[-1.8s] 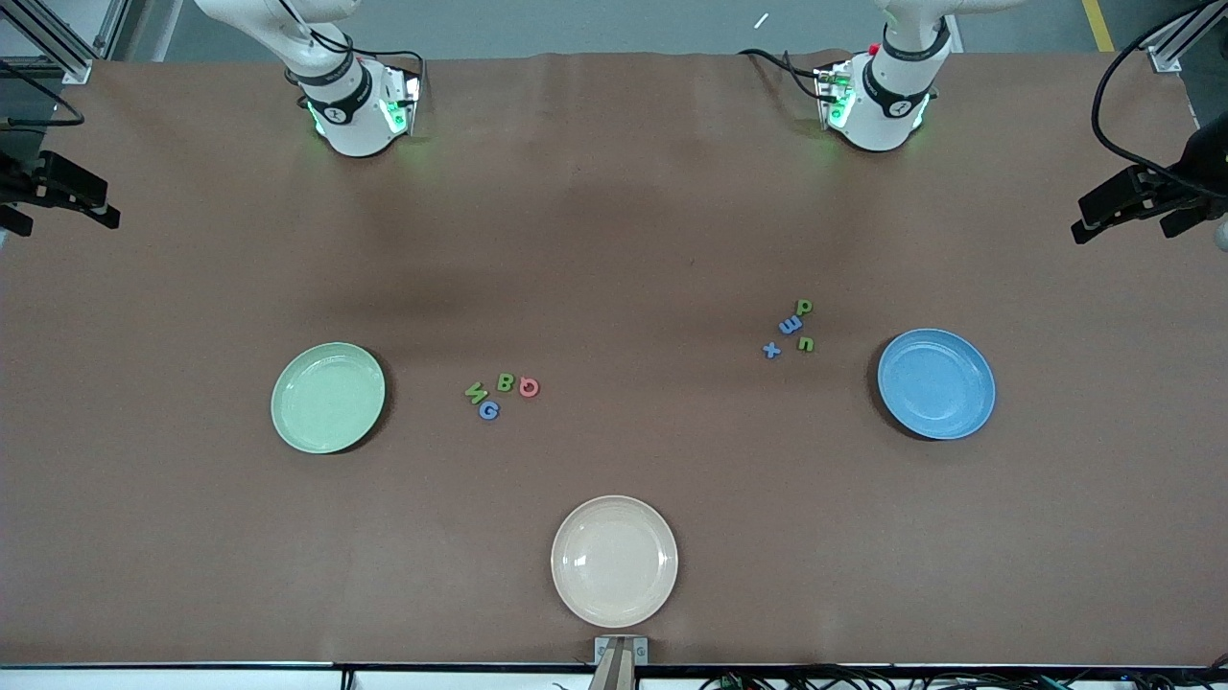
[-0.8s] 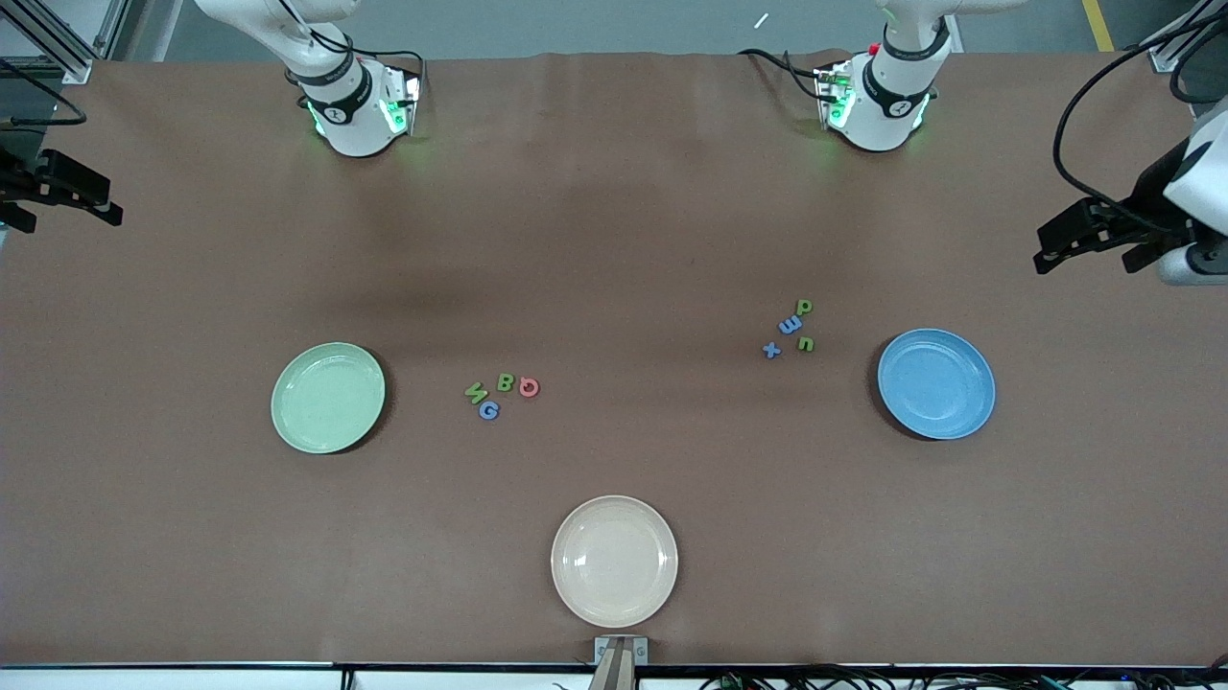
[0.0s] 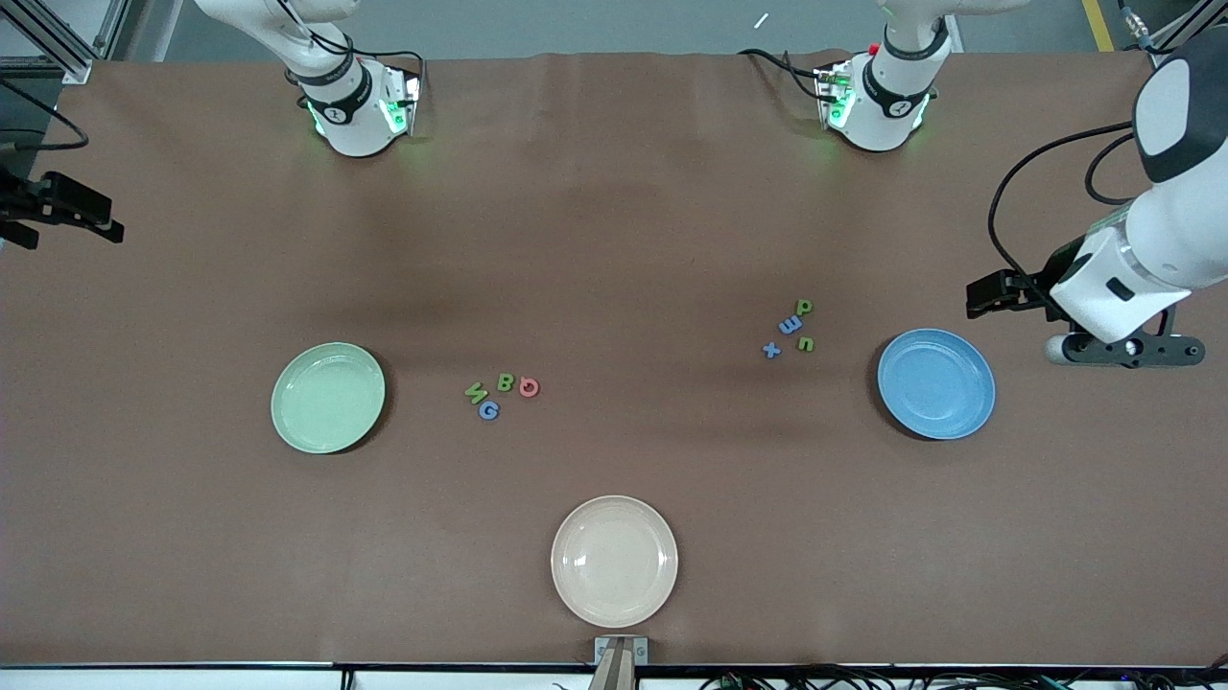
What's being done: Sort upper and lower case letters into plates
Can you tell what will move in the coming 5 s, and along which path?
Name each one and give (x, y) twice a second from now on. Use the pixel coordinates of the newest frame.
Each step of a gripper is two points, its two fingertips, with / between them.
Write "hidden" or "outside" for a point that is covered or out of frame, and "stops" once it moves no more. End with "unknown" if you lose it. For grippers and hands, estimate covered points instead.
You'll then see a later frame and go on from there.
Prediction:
robot's left gripper: (972, 312)/(1044, 314) (944, 327)/(1013, 332) (837, 348)/(897, 348) (788, 340)/(839, 342) (786, 334)/(832, 337) (780, 345)/(820, 349) (782, 352)/(821, 359) (783, 352)/(821, 359) (789, 351)/(827, 358) stops
robot's right gripper: (41, 242)/(119, 235) (60, 295)/(131, 294) (90, 313)/(150, 324) (173, 341)/(217, 375) (288, 347)/(317, 390) (359, 373)/(386, 414) (414, 388)/(440, 428) (438, 382)/(465, 420) (441, 377)/(472, 411) (449, 373)/(478, 406) (463, 372)/(488, 400)

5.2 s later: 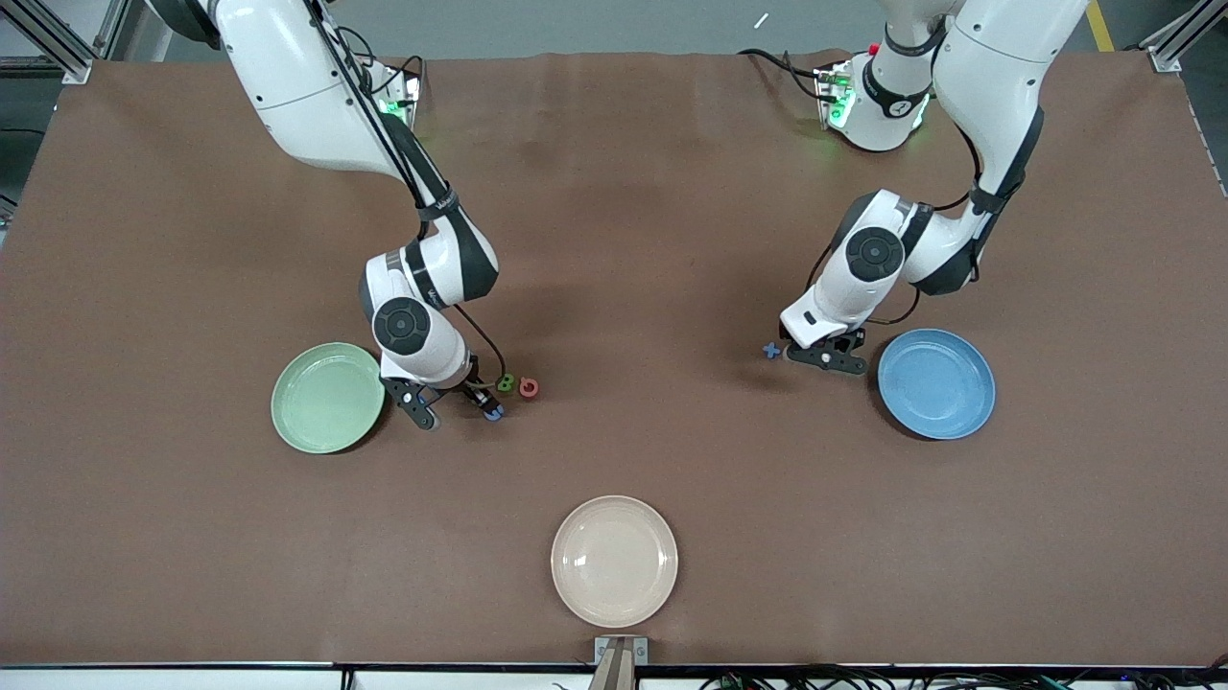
green letter N: hidden hidden hidden hidden (328, 381) (336, 382) (351, 387) (363, 385) hidden hidden hidden
robot's left gripper: (794, 345)/(821, 351) (798, 346)/(815, 350) (804, 348)/(817, 351) (843, 341)/(858, 344) (929, 347)/(945, 350) (930, 359)/(945, 362) (941, 364)/(955, 367) (943, 364)/(958, 368) (943, 366)/(957, 369) (943, 367)/(988, 376) (899, 363)/(953, 371)
robot's right gripper: (463, 373)/(488, 400) (462, 379)/(481, 400) (459, 386)/(470, 399) (395, 381)/(407, 394) (326, 370)/(338, 382) (335, 373)/(346, 385) (349, 378)/(360, 390) (356, 374)/(371, 390) (330, 359)/(361, 396) (383, 363)/(408, 409) (436, 384)/(456, 428)

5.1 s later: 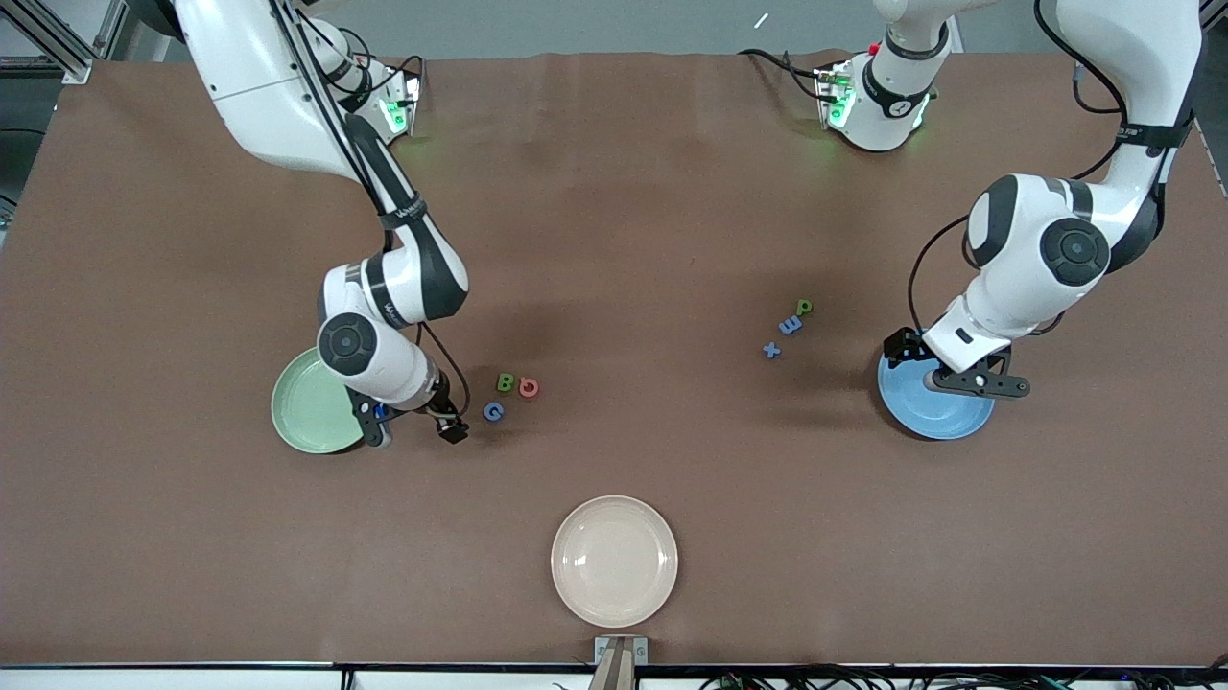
blue letter G: (493, 410) (493, 410) (493, 410) (493, 410) (495, 411) (474, 414) (416, 402) (346, 378) stops
robot's left gripper: (892, 365)/(947, 371) (790, 361)/(844, 362) (736, 358)/(787, 362) (740, 355)/(788, 359) (745, 352)/(793, 357) (746, 351)/(792, 355) (747, 349)/(788, 353) (753, 352)/(782, 354) stops
robot's right gripper: (444, 385)/(463, 428) (474, 395)/(490, 437) (484, 398)/(497, 431) (487, 403)/(496, 427) (491, 402)/(500, 425) (482, 409)/(488, 425) (385, 395)/(393, 412) (328, 369)/(337, 382) (330, 366)/(340, 379) (335, 364)/(345, 377) (320, 352)/(349, 389)

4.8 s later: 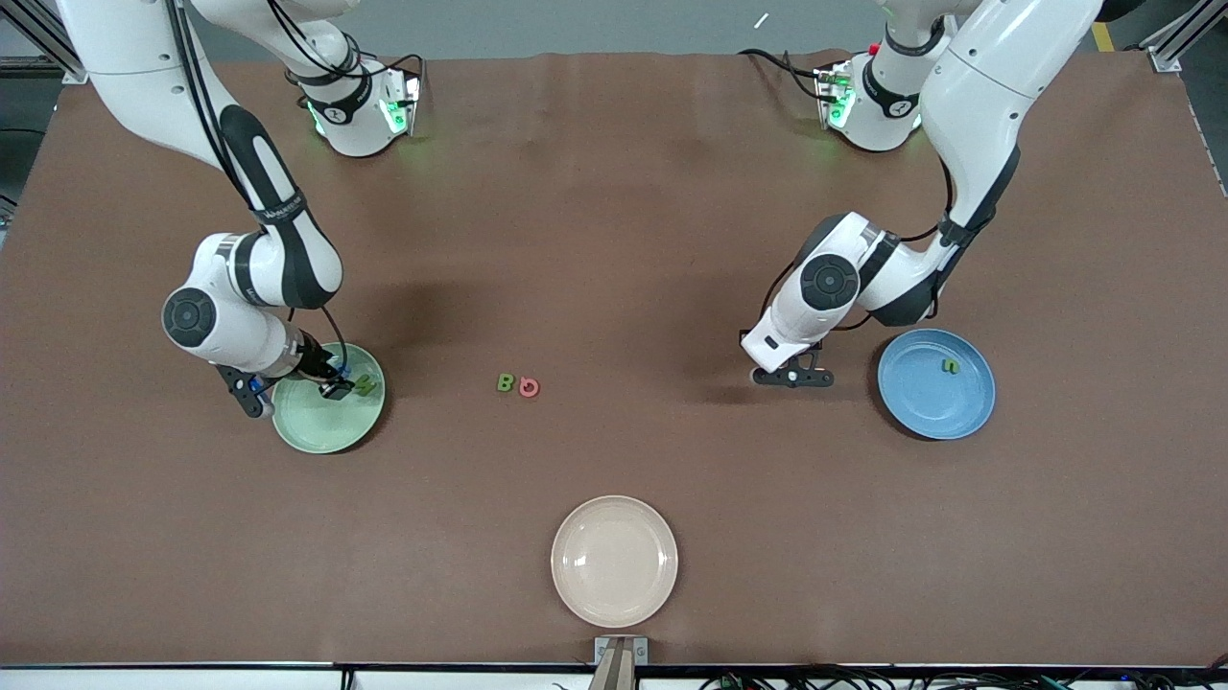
green letter B: (505, 381) (505, 381) (505, 381) (505, 381) (505, 381) (505, 381) (505, 381) (497, 385) (443, 401) (368, 393) (338, 395)
robot's left gripper: (760, 353)/(776, 354) (773, 352)/(790, 353) (839, 362)/(857, 363) (881, 363)/(900, 366) (920, 366)/(938, 370) (913, 366)/(930, 370) (921, 368)/(938, 373) (918, 368)/(935, 373) (910, 364)/(958, 377) (813, 336)/(866, 344) (786, 308)/(838, 313)
robot's right gripper: (328, 359)/(349, 386) (346, 355)/(375, 400) (427, 371)/(439, 421) (467, 372)/(467, 423) (500, 363)/(500, 411) (507, 353)/(507, 399) (505, 363)/(505, 396) (503, 371)/(502, 389) (437, 402)/(438, 420) (359, 387)/(365, 405) (318, 389)/(325, 406)

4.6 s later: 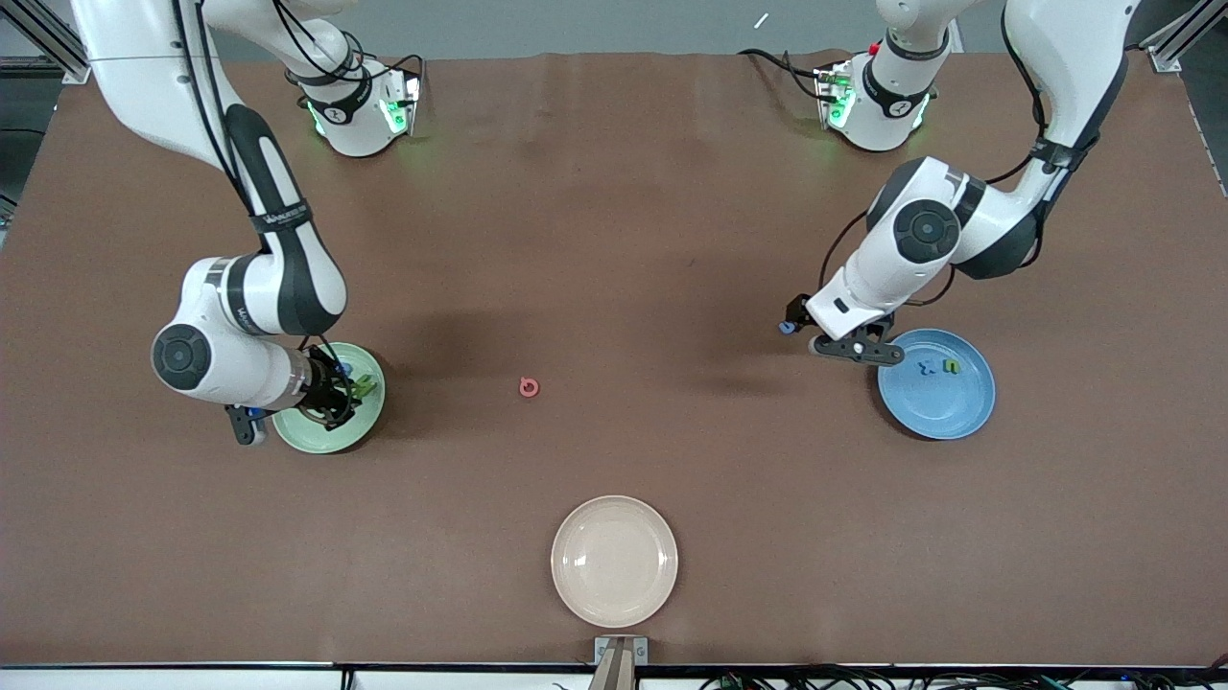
green letter B: (351, 391) (334, 396) (317, 401) hidden hidden hidden hidden (313, 402) stops
robot's left gripper: (798, 327)/(850, 334) (783, 305)/(835, 310) (779, 292)/(828, 298) (779, 294)/(827, 300) (790, 302)/(838, 308) (785, 307)/(833, 313) (782, 309)/(830, 314) (783, 308)/(829, 313) (786, 307)/(825, 311) stops
robot's right gripper: (348, 385)/(354, 403) (311, 392)/(318, 408) (309, 398)/(316, 414) (310, 397)/(317, 413) (306, 383)/(324, 421) (328, 376)/(347, 426) (420, 387)/(432, 438) (471, 384)/(477, 434) (505, 375)/(503, 424) (523, 370)/(517, 416) (528, 370)/(522, 411)

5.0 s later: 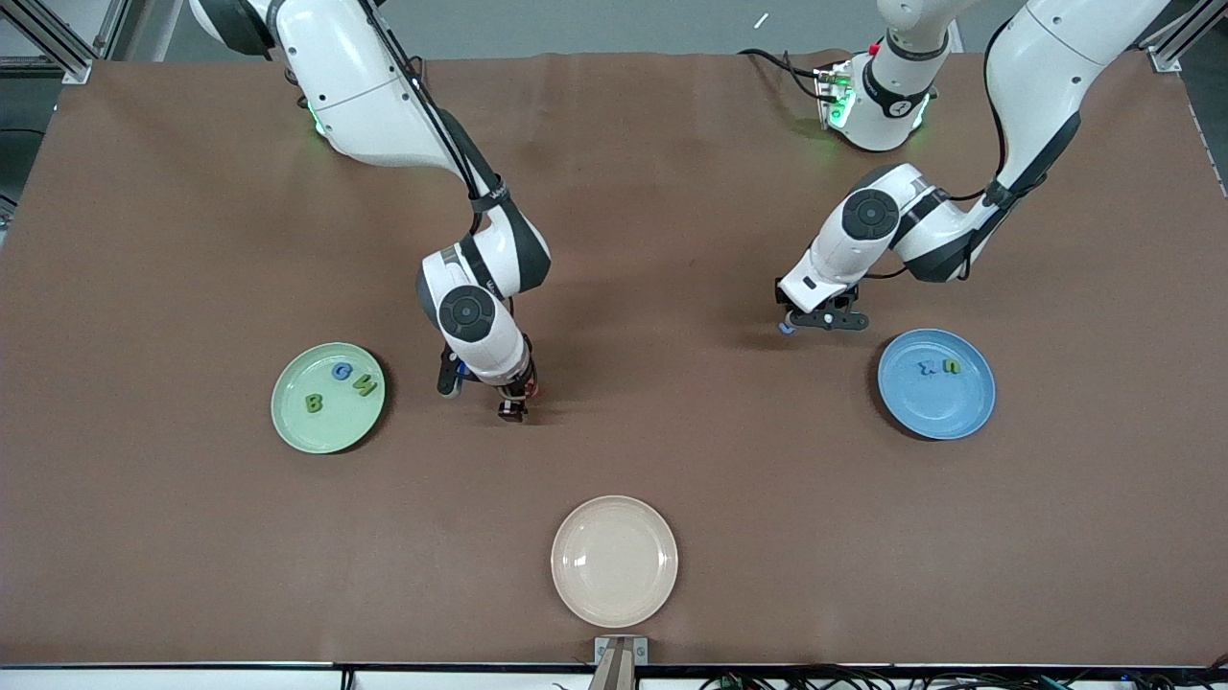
red letter Q: (528, 387) (510, 395) (493, 403) (447, 415) (377, 418) (345, 406) (337, 407) stops
robot's left gripper: (788, 307)/(816, 309) (792, 308)/(810, 310) (796, 311)/(810, 312) (808, 315)/(823, 316) (826, 325)/(842, 327) (954, 351)/(971, 357) (959, 391)/(975, 399) (953, 417)/(968, 425) (942, 419)/(956, 426) (939, 418)/(961, 430) (934, 398)/(989, 416)
robot's right gripper: (528, 370)/(523, 411) (532, 375)/(528, 406) (525, 387)/(522, 406) (445, 413)/(446, 432) (362, 404)/(367, 423) (345, 393)/(350, 411) (331, 397)/(337, 414) (331, 401)/(337, 419) (332, 402)/(338, 419) (330, 397)/(338, 425) (322, 378)/(340, 425)

